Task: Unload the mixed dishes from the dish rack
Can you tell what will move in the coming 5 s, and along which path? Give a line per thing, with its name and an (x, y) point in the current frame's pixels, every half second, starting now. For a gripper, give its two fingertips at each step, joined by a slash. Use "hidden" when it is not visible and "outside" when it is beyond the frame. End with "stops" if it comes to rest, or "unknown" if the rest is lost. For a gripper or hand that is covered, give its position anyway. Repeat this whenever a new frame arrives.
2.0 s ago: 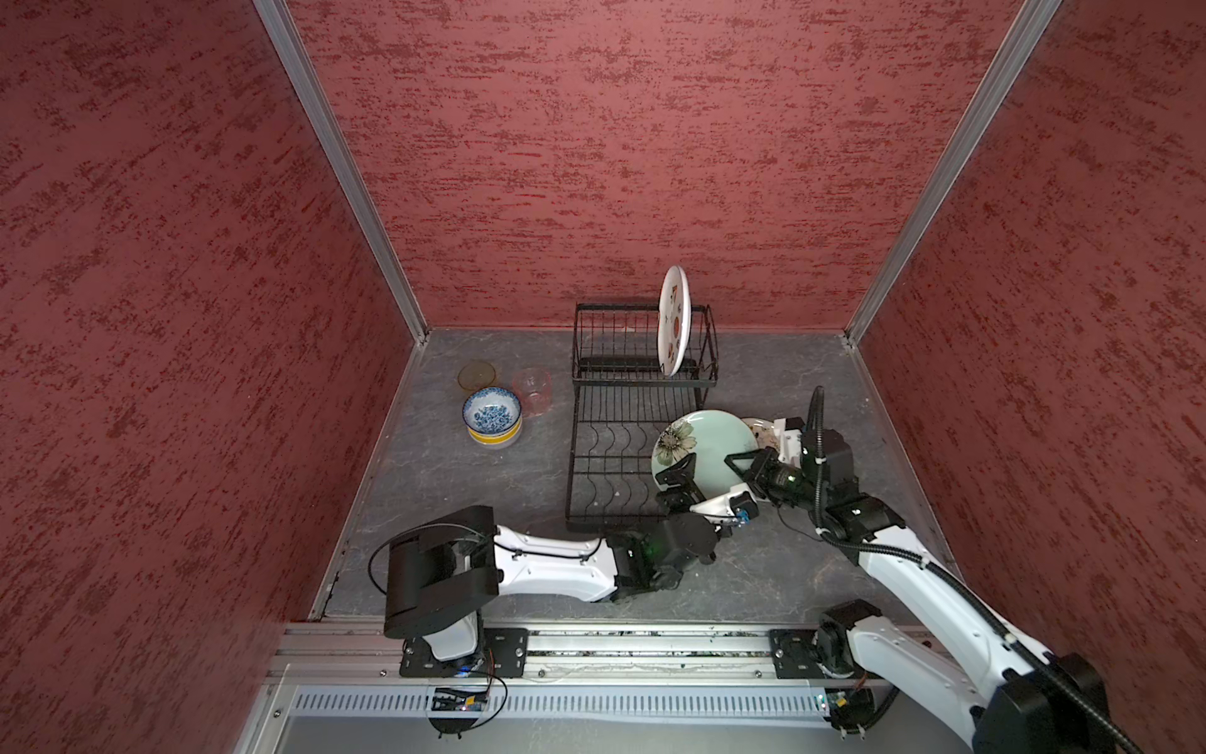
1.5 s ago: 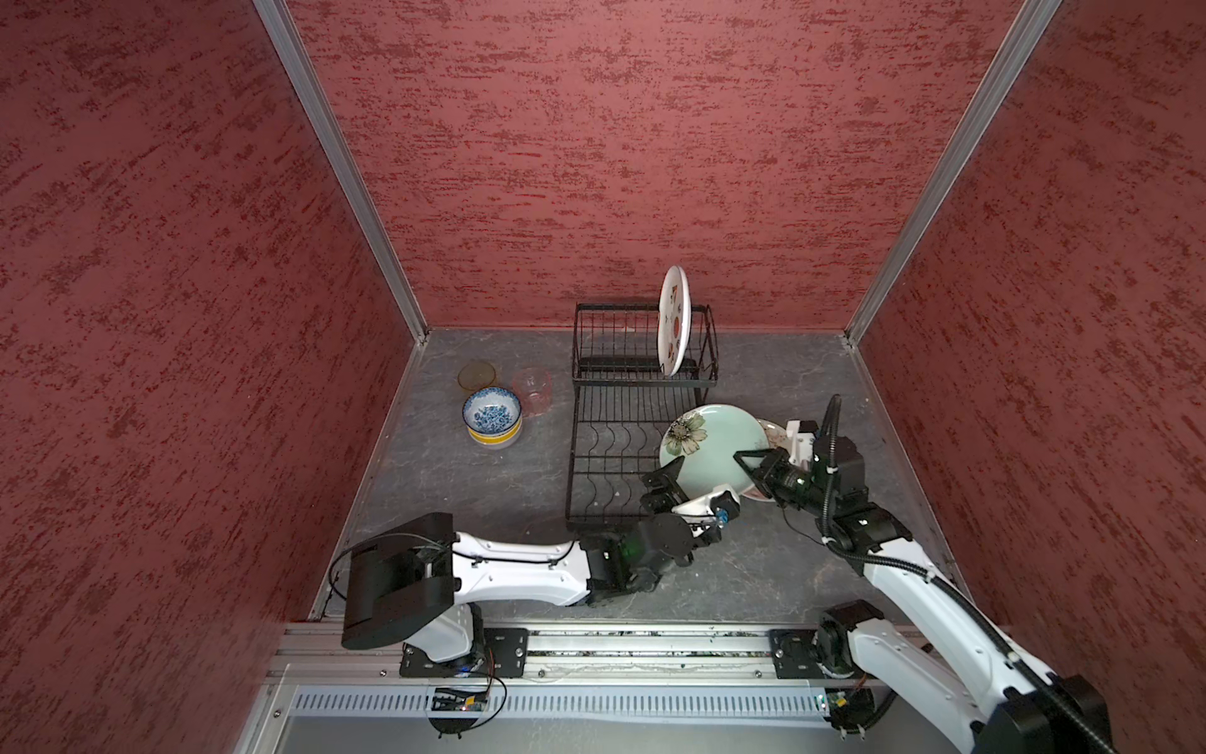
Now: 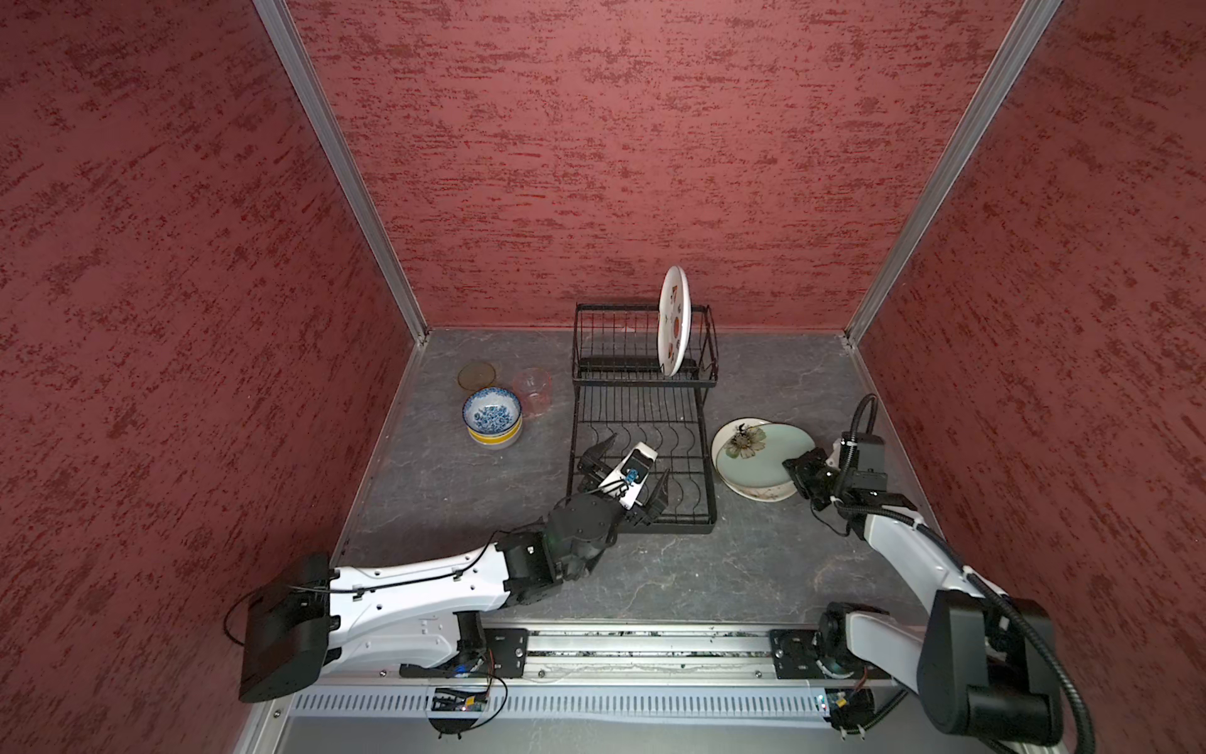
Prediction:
robot's left gripper: (618, 436)/(666, 470) (616, 436)/(664, 469) (615, 435)/(663, 468) (615, 439)/(662, 471) (633, 428)/(683, 459) (650, 398)/(706, 426) (645, 380)/(701, 403) (631, 358)/(685, 373) (644, 354)/(692, 365) (657, 338)/(704, 347) (661, 332)/(693, 339)
robot's right gripper: (784, 461)/(787, 466) (779, 451)/(790, 470) (775, 451)/(803, 481) (783, 444)/(819, 473) (761, 433)/(791, 456) (745, 430)/(770, 446) (748, 431)/(771, 444) (747, 440)/(769, 454) (748, 448)/(770, 462) stops

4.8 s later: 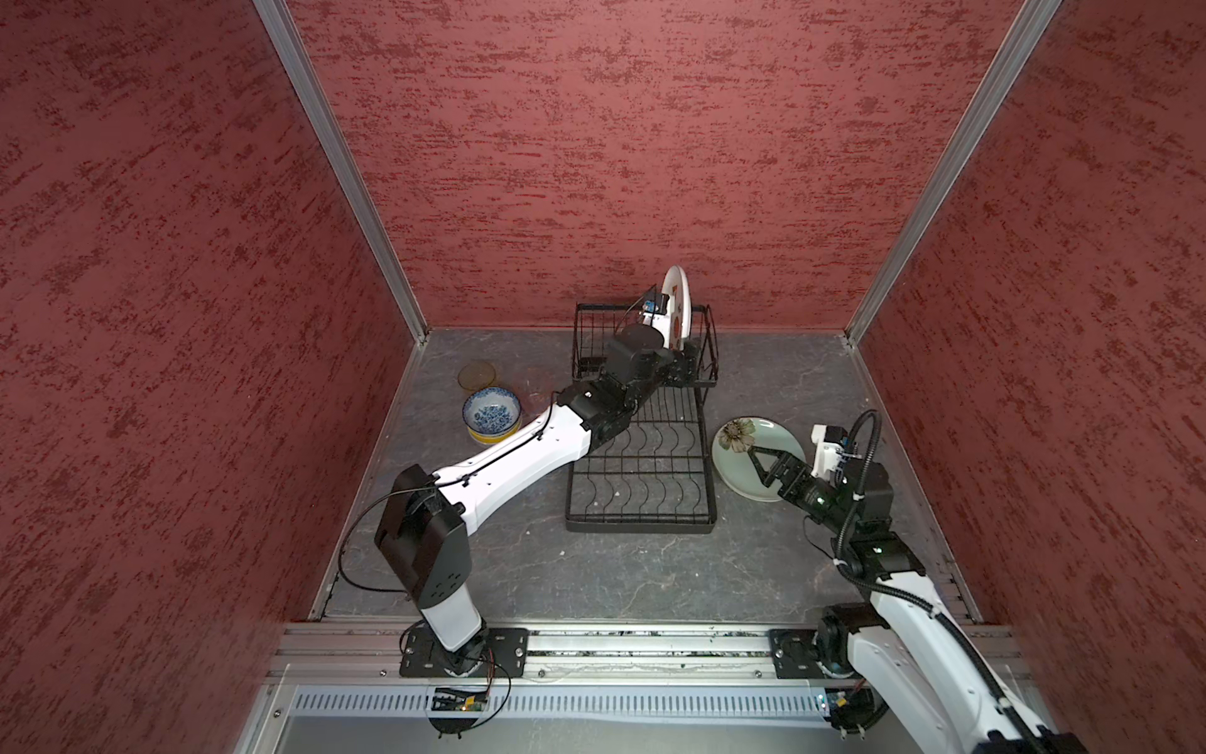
white watermelon plate: (673, 320) (673, 320) (665, 319) (664, 318) (673, 316) (674, 312) (673, 310) (676, 309) (679, 307) (680, 312) (685, 345)
robot's left gripper: (661, 333)/(699, 341) (659, 333)/(685, 338) (657, 331)/(677, 337) (656, 329)/(675, 337) (677, 332)/(686, 336) (681, 330)/(687, 333) (680, 329)/(686, 331) (681, 328)/(687, 331) (681, 323)/(687, 326) (695, 328)/(700, 331) (704, 364)/(710, 369)

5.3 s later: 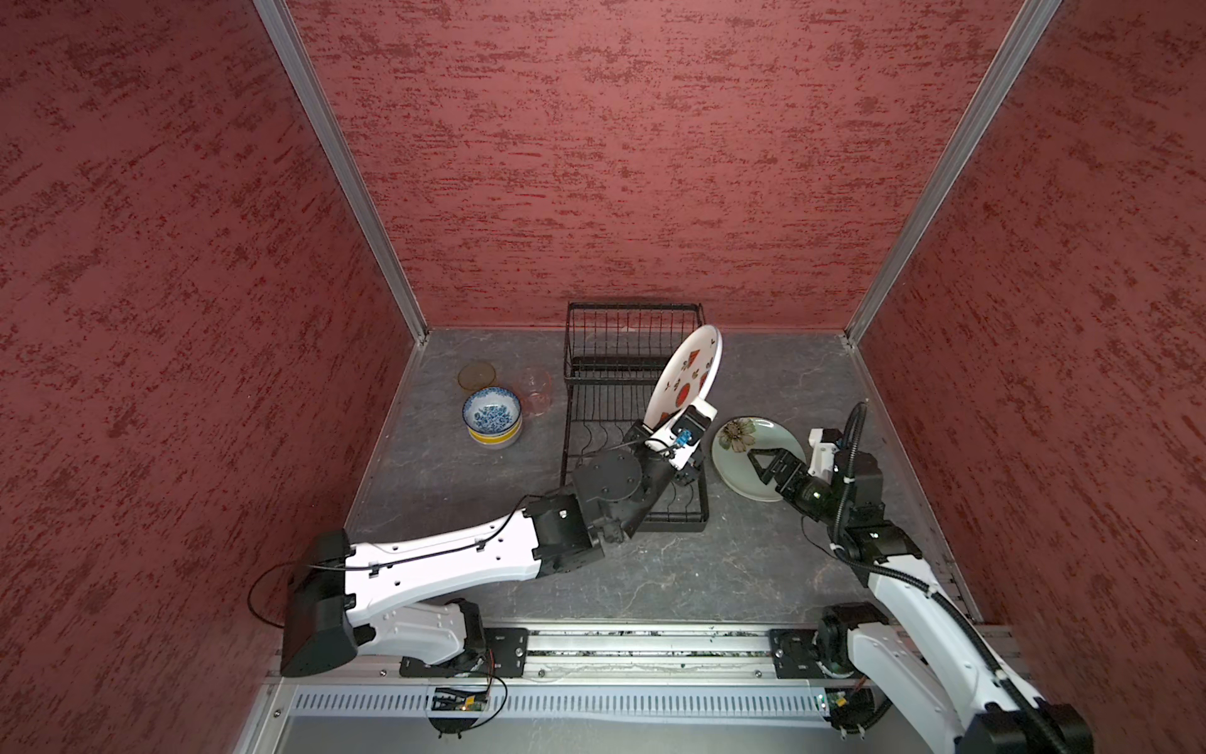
white watermelon plate: (682, 379) (679, 419) (682, 453) (696, 472) (722, 467) stops
robot's left gripper: (696, 400)/(702, 404) (680, 437)/(685, 441) (702, 472)/(706, 477) (715, 490)/(718, 495) (745, 490)/(747, 495) stops
robot's right gripper: (749, 453)/(774, 474) (752, 455)/(776, 479) (755, 437)/(776, 462) (754, 431)/(772, 457) (749, 441)/(765, 464) (746, 452)/(756, 466) (742, 454)/(752, 469) (741, 453)/(750, 468) (744, 448)/(752, 463) (753, 433)/(762, 452) (751, 439)/(760, 454)

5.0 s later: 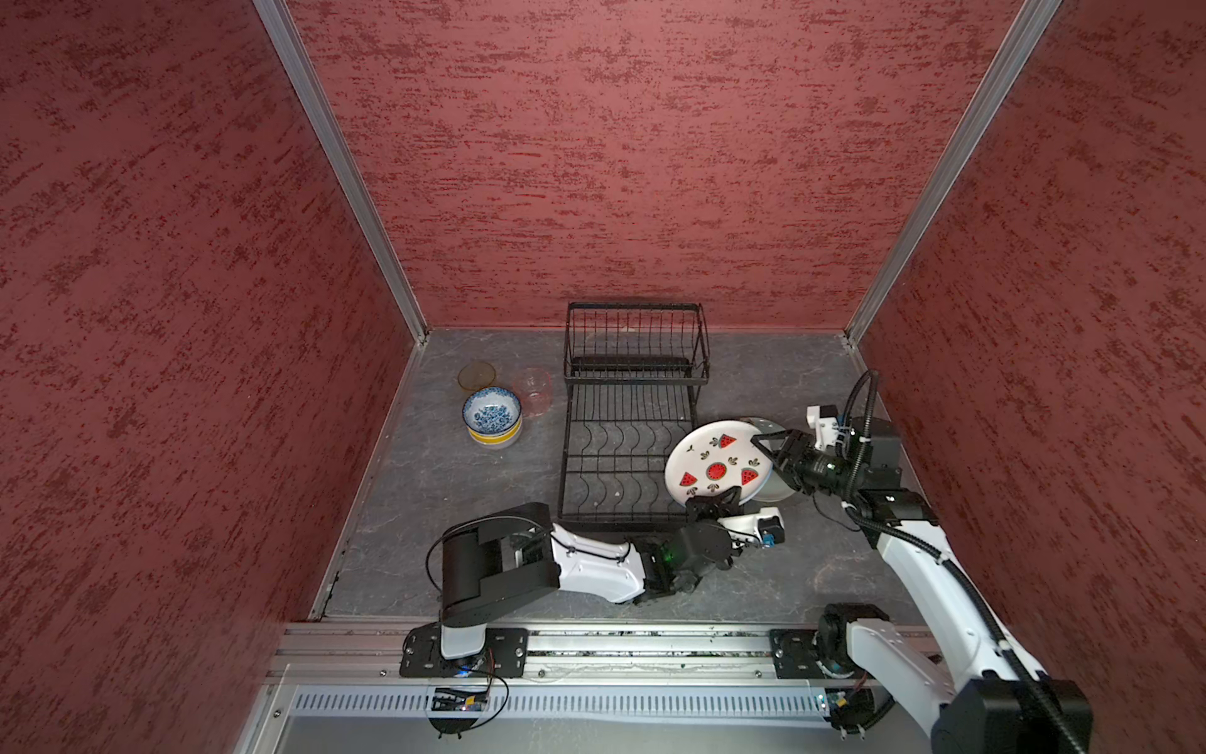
white watermelon plate: (718, 466) (729, 460) (728, 458) (733, 454) (752, 455) (760, 455) stops
robot's left gripper: (739, 488)/(741, 493) (749, 486)/(751, 491) (748, 480)/(755, 496) (729, 455)/(757, 498) (679, 438)/(720, 479) (631, 427)/(680, 463) (608, 424)/(659, 456) (600, 421)/(651, 449) (597, 423)/(648, 450) (589, 422)/(640, 446) (539, 393)/(592, 402)
robot's right gripper: (752, 438)/(760, 453) (751, 446)/(756, 454) (755, 451)/(757, 454) (762, 445)/(764, 448) (781, 448)/(783, 452) (790, 454)/(792, 458) (789, 453)/(792, 459) (786, 453)/(803, 479) (773, 450)/(801, 477) (786, 439)/(823, 465) (800, 407)/(841, 424)

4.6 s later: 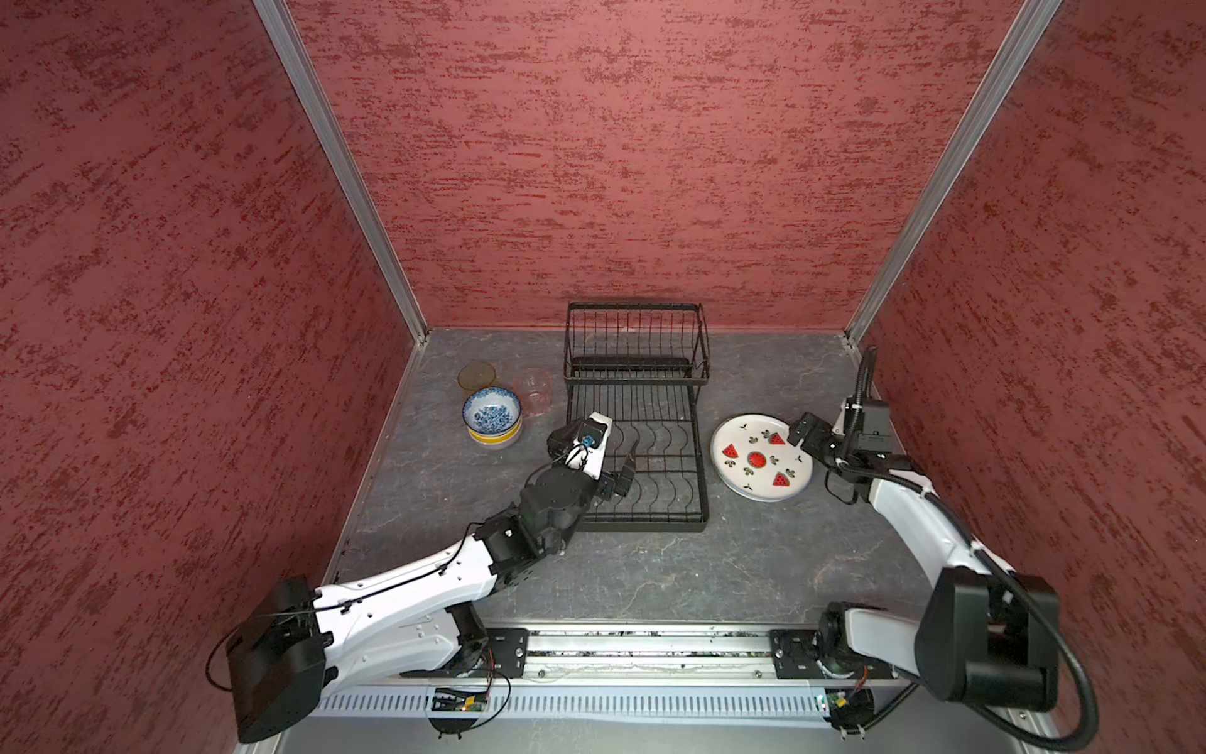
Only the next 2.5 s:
robot's left gripper: (583, 420)/(634, 442) (518, 390)/(571, 396) (475, 422)/(525, 420) (482, 422)/(528, 423) (473, 417)/(520, 417) (471, 420)/(516, 418)
robot's right gripper: (792, 426)/(830, 451) (801, 414)/(843, 430) (803, 423)/(849, 436) (805, 419)/(850, 433) (801, 412)/(847, 425) (797, 414)/(842, 425)

